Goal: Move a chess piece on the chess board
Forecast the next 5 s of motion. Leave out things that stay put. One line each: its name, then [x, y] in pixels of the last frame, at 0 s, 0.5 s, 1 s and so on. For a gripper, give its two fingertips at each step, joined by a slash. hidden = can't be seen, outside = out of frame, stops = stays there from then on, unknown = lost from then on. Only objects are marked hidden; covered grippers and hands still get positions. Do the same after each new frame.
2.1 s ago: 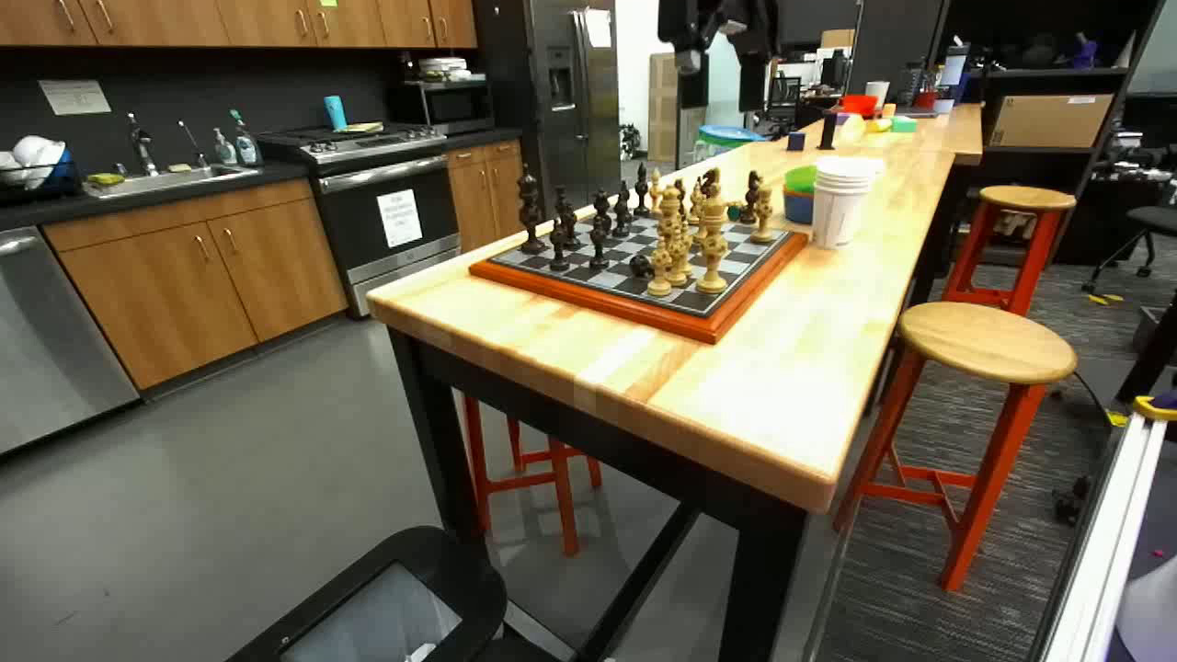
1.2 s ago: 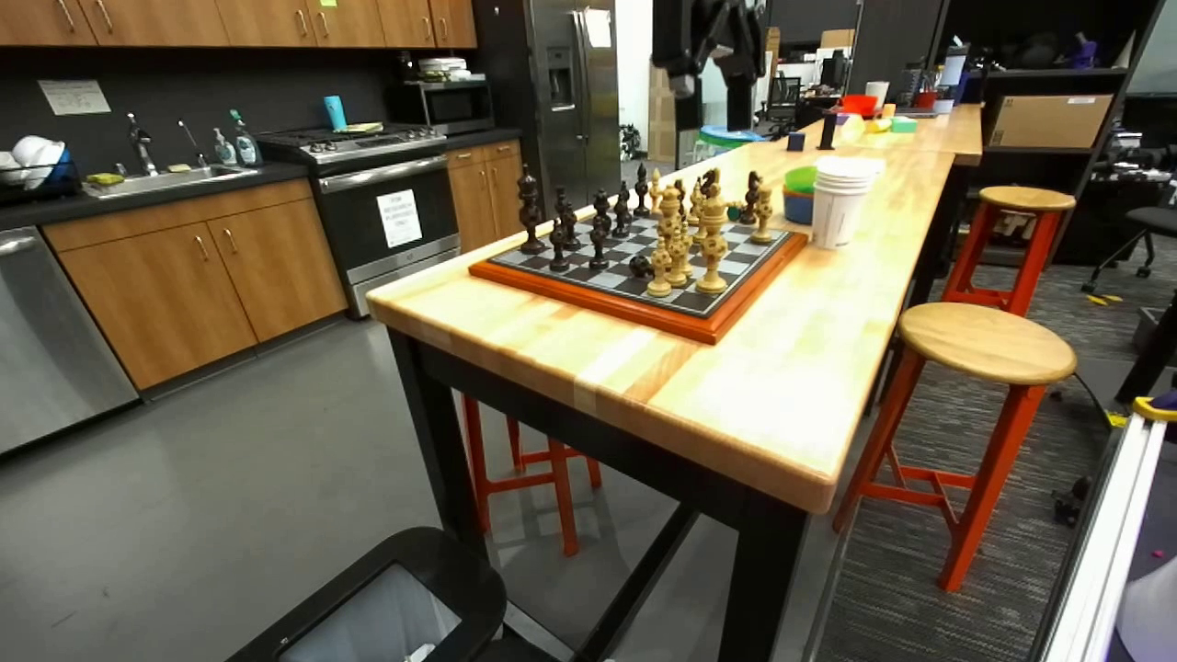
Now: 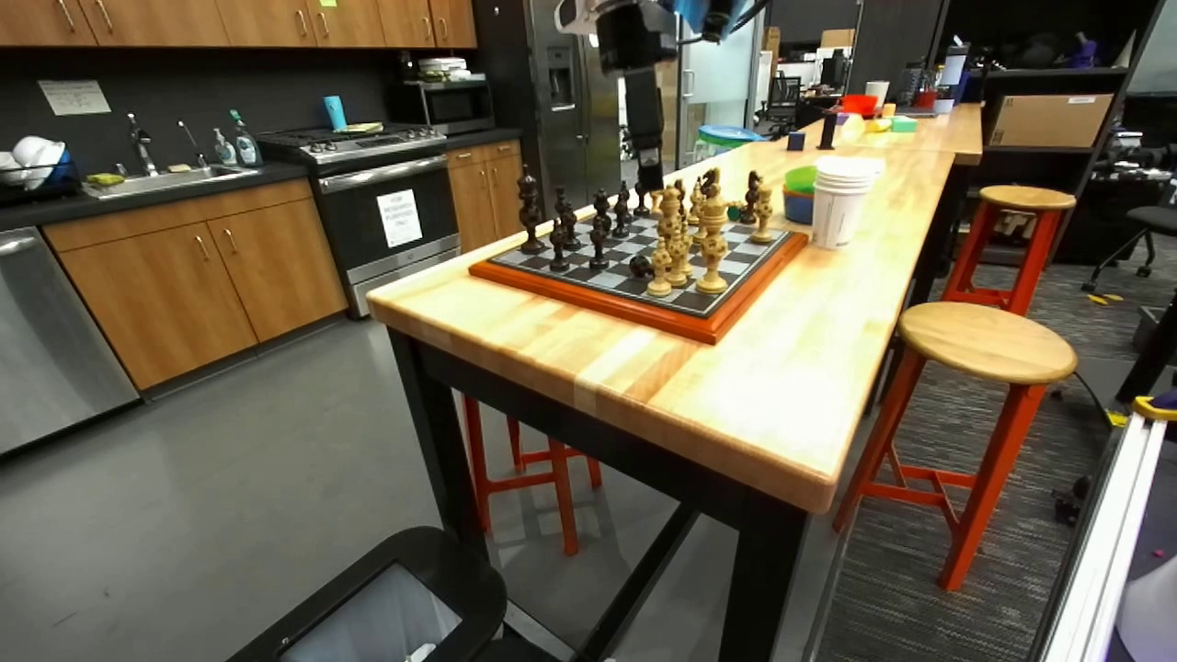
gripper: [654, 189]/[654, 193] [654, 202]/[658, 206] [652, 218]/[663, 222] [652, 224]/[666, 227] [651, 224]/[666, 227] [648, 220]/[662, 223] [646, 220]/[661, 223] [646, 218]/[659, 222] [655, 199]/[654, 208] [660, 175]/[654, 185] [667, 181]/[657, 193]

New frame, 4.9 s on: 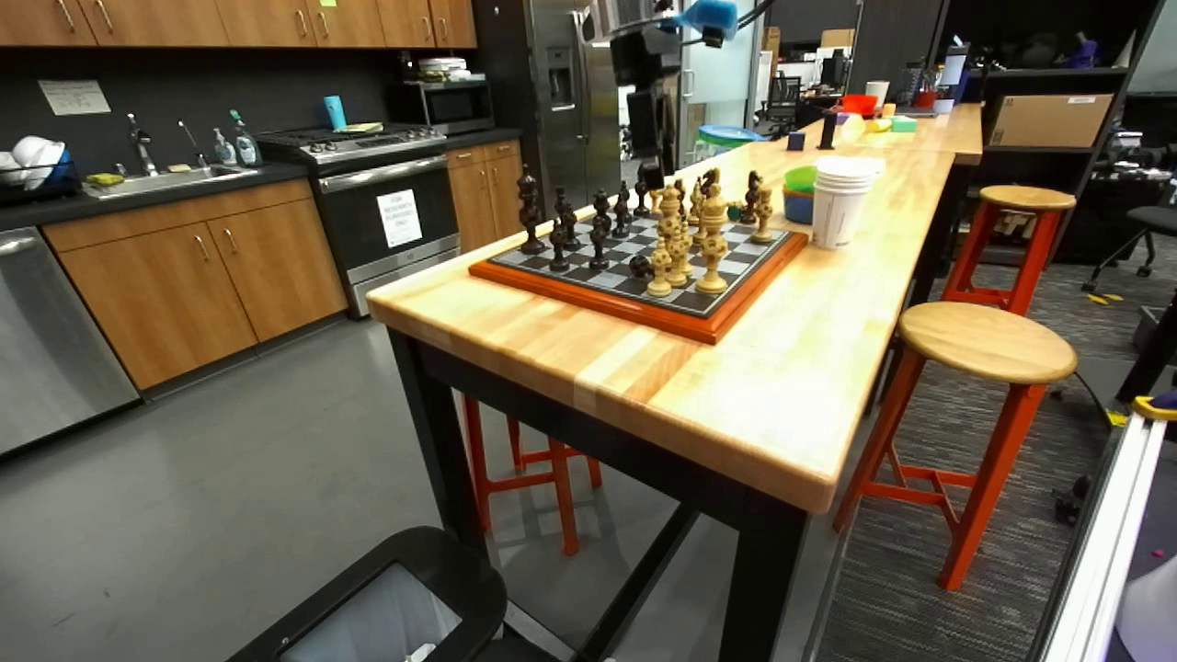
tall light wooden chess piece: [669, 226] [669, 226] [669, 226] [668, 225] [658, 219] [635, 209] [610, 205] [596, 207] [591, 211] stops
gripper: [667, 178]/[657, 190] [670, 191]/[658, 204] [673, 201]/[663, 212] [671, 211]/[667, 216] [665, 203]/[661, 208] [640, 189]/[635, 194] [613, 184]/[608, 189] [598, 184]/[593, 190] [594, 190]/[589, 195] stops

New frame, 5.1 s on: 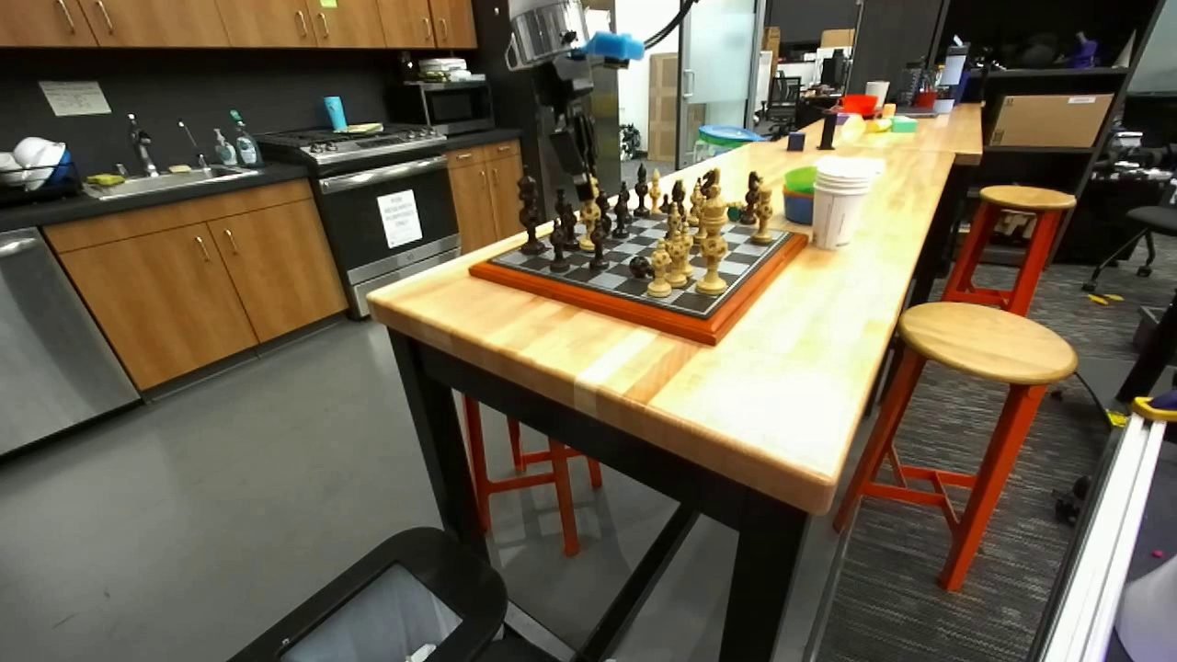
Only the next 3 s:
gripper: [594, 194]/[588, 199] [594, 195]/[589, 200] [594, 192]/[587, 199] [594, 179]/[580, 192] [601, 149]/[586, 159] [637, 87]/[607, 89] [666, 52]/[633, 52]

